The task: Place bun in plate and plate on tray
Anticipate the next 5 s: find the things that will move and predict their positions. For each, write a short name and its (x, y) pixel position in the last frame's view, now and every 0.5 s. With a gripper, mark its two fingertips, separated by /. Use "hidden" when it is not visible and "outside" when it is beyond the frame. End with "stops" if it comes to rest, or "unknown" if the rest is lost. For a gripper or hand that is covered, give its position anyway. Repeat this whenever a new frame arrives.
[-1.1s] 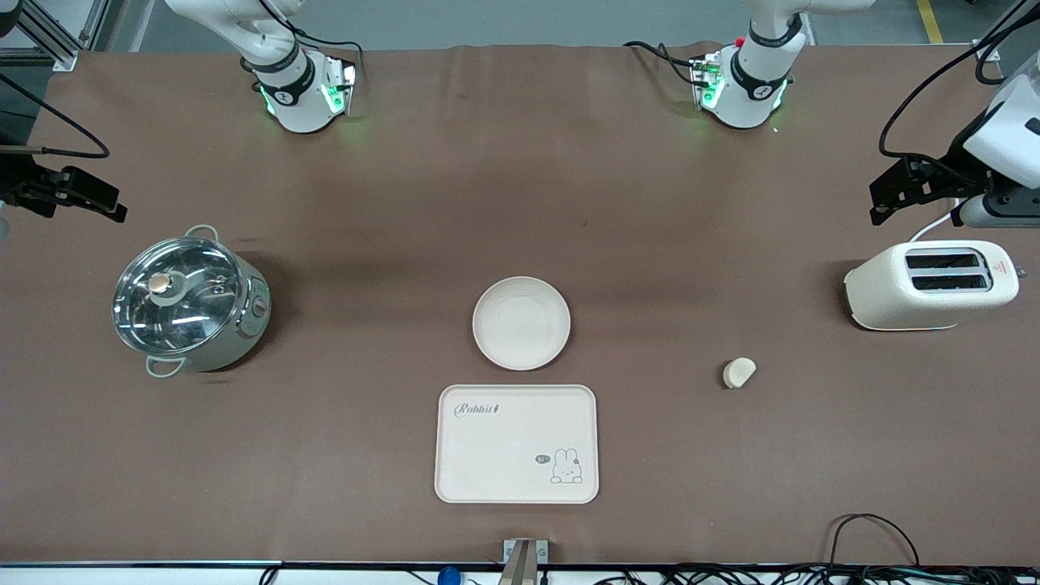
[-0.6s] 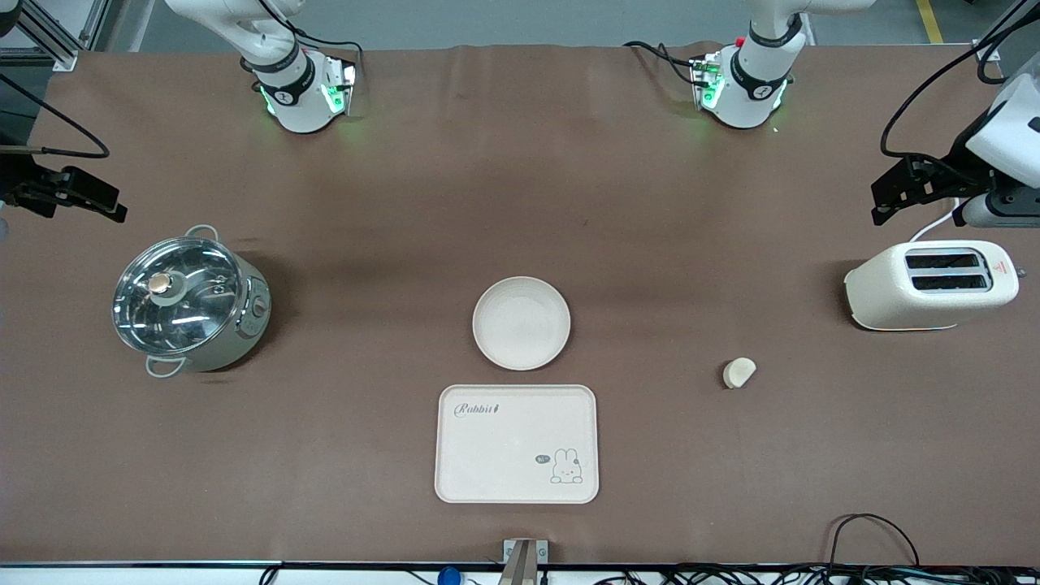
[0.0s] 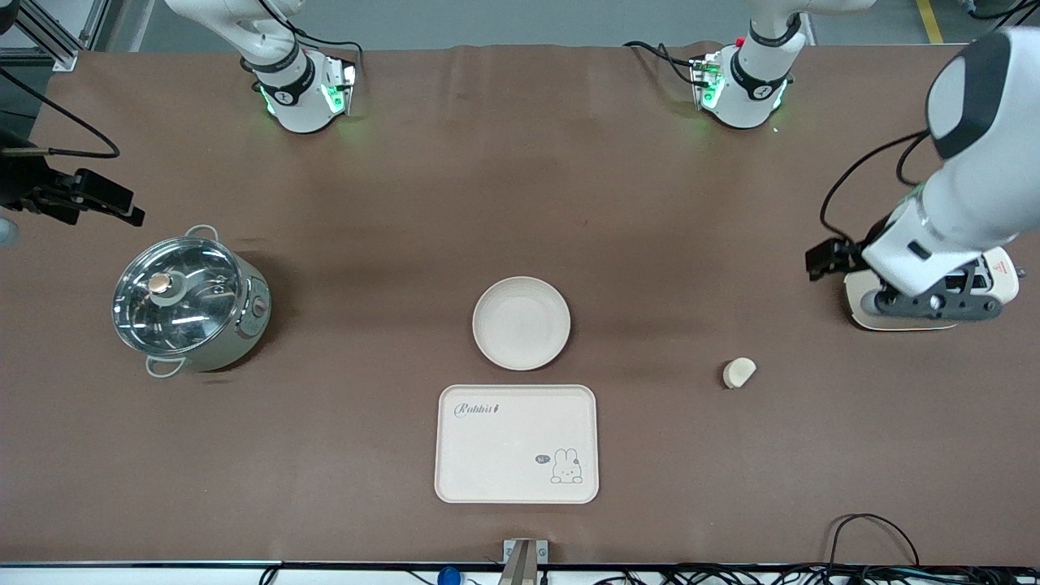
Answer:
small white bun: (739, 372) (739, 372) (739, 372) (735, 375) (730, 379) hidden hidden hidden (520, 326) (527, 347) (521, 393)
round cream plate: (522, 323) (522, 323) (522, 323) (522, 323) (522, 323) (522, 323) (522, 323) (522, 324) (522, 327) (527, 346) (520, 393)
robot's left gripper: (813, 275)/(878, 278) (732, 369)/(780, 373) (717, 370)/(761, 377) (722, 373)/(747, 378) (688, 369)/(693, 370) (583, 338)/(589, 337) (540, 333)/(557, 328) (518, 331)/(558, 319) (561, 348)/(606, 342) (721, 363)/(777, 365) (830, 293)/(897, 296)
robot's right gripper: (80, 219)/(140, 220) (181, 257)/(237, 260) (271, 291)/(319, 297) (370, 302)/(411, 310) (438, 314)/(476, 320) (459, 309)/(489, 312) (467, 314)/(486, 316) (475, 318)/(478, 319) (476, 321)/(478, 321) (480, 334)/(482, 334) (468, 380)/(470, 381)

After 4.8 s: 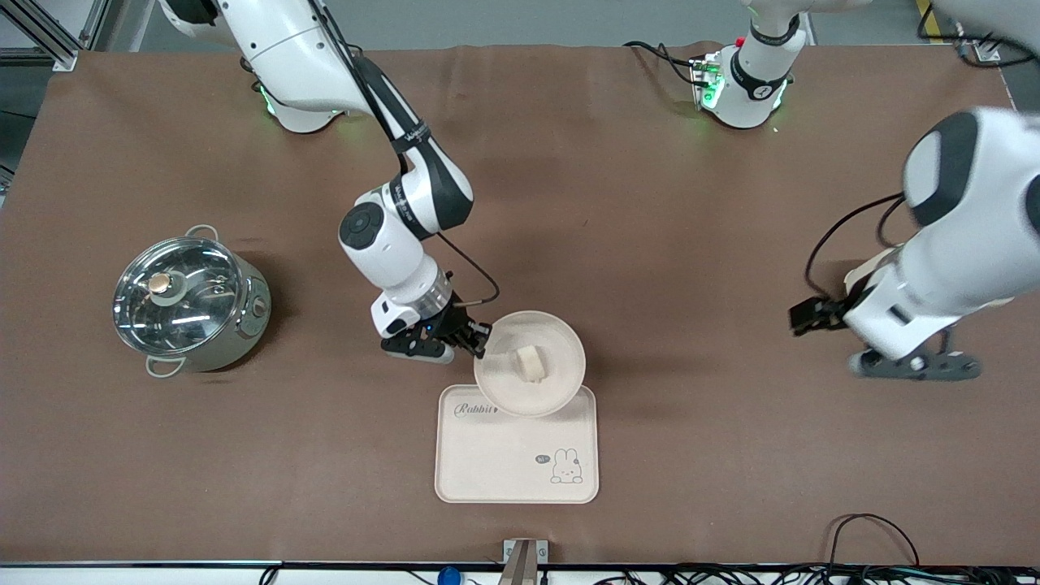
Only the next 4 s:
small white bun: (530, 364) (509, 433) (510, 448) stops
round cream plate: (530, 362) (507, 435) (509, 450) stops
robot's left gripper: (800, 329)/(862, 331) (846, 245)/(918, 247) (852, 220)/(924, 222) (862, 223)/(935, 227) (867, 230)/(940, 234) (871, 232)/(944, 236) (884, 236)/(957, 239) stops
robot's right gripper: (478, 356)/(480, 357) (456, 423)/(459, 424) (462, 439)/(464, 439) (463, 434)/(465, 435) (455, 433)/(468, 436) (427, 425)/(466, 435) (313, 364)/(357, 382) (162, 279)/(218, 301) (60, 244)/(126, 252)

